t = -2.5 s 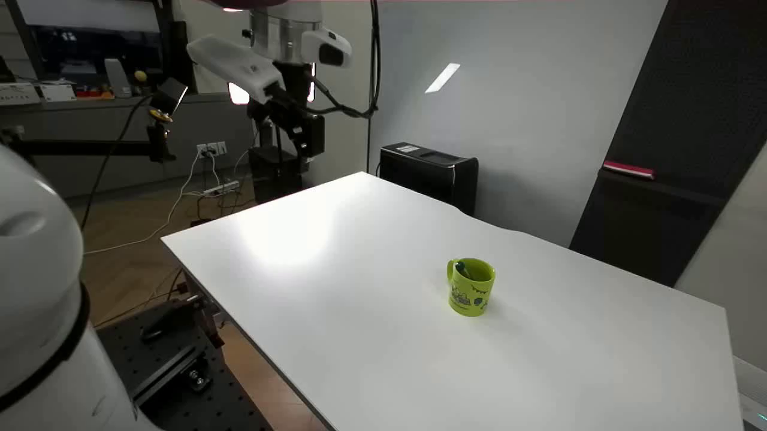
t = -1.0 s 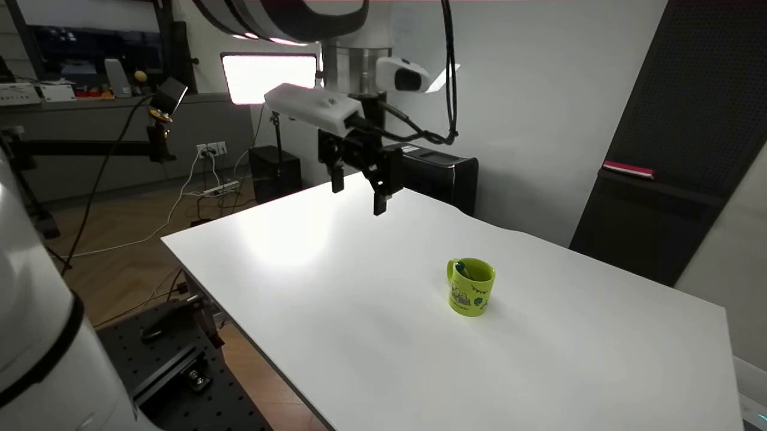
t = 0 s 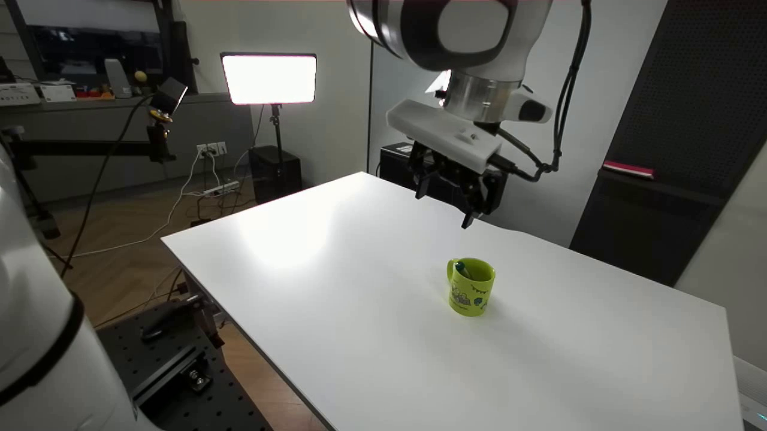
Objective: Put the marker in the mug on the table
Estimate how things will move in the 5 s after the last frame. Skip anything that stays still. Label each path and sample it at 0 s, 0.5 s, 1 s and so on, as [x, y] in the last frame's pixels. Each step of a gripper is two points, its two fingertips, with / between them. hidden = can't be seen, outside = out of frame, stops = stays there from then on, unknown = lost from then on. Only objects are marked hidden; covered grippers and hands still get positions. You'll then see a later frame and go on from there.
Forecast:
gripper: [465, 224]/[423, 198] [485, 234]/[446, 208] [483, 244]/[447, 219] [474, 255]/[439, 230] [471, 259]/[437, 233] [471, 259]/[437, 233] [471, 266]/[435, 244] [469, 272]/[432, 253] [469, 277]/[432, 259] [474, 274]/[436, 258] [476, 273]/[438, 257]

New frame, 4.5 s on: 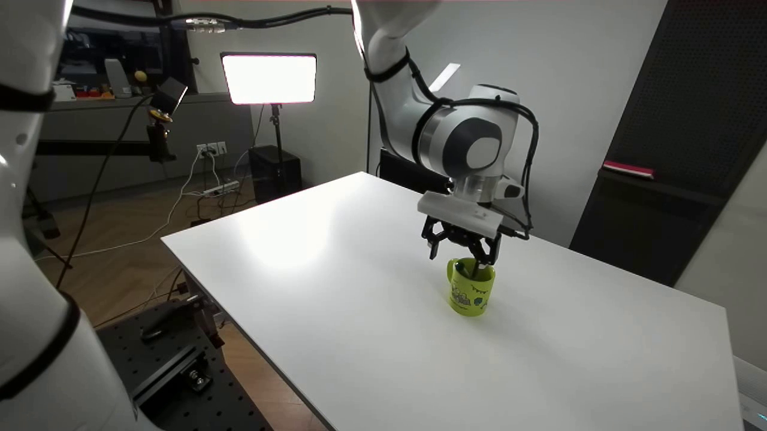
black and white marker: [466, 285] [466, 285] [466, 285] [466, 285] [466, 285] [467, 284] [472, 269] [478, 254] [483, 239] [483, 220] [452, 205]
gripper: [473, 275]/[435, 258] [476, 273]/[438, 257] [477, 277]/[439, 261] [479, 277]/[441, 261] [481, 274]/[443, 259] [474, 274]/[450, 264] [469, 271]/[458, 267] [479, 256]/[470, 253] [487, 242]/[478, 238] [487, 221]/[478, 217] [455, 208]/[447, 204]

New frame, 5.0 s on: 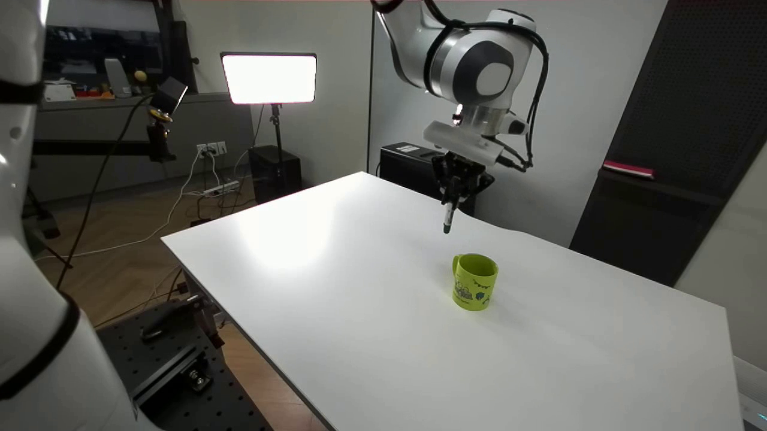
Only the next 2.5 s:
black and white marker: [452, 205] [431, 212] [411, 230] [397, 247] [388, 260] [379, 272]
gripper: [455, 208]/[447, 204] [425, 215]/[417, 211] [412, 235]/[404, 232] [400, 243]/[392, 239] [391, 260]/[384, 257] [385, 280]/[368, 272]

